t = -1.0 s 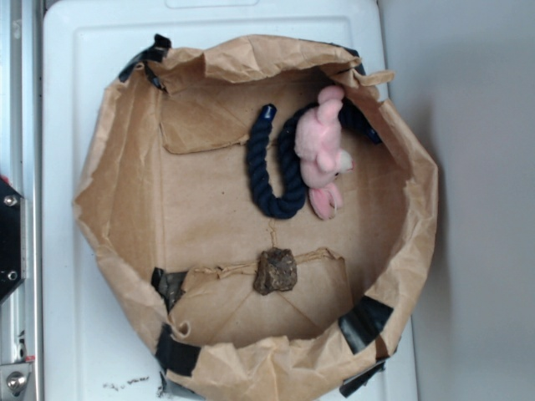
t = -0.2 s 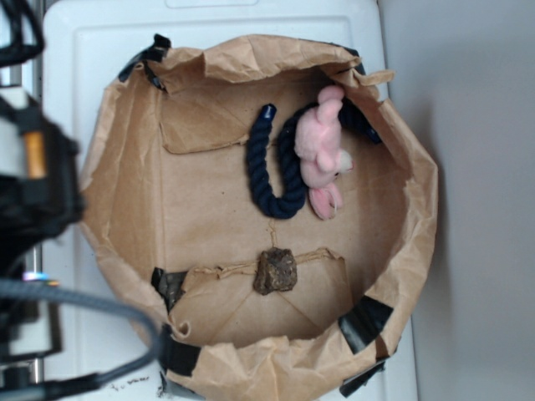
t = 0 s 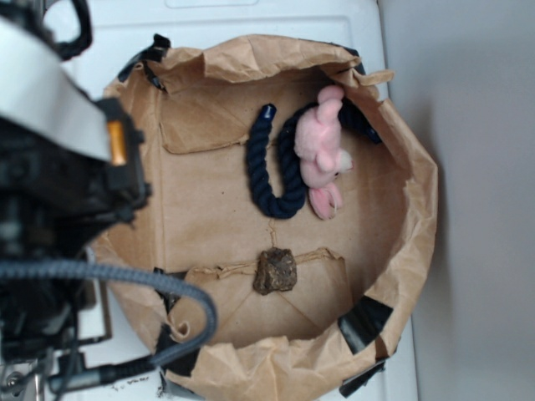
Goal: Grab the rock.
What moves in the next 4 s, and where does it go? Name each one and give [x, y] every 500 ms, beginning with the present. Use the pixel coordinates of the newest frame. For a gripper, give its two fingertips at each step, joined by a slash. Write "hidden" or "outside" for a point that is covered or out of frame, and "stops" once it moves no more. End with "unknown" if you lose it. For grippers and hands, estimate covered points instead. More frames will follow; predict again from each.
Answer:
black robot gripper: [84, 171]/[75, 234] [219, 169]/[209, 233] [312, 162]/[296, 228] [310, 159]/[293, 222] [299, 175]/[283, 237] [285, 196]/[272, 256] [276, 234]/[267, 291] [295, 240]/[288, 282] [290, 225]/[282, 263]

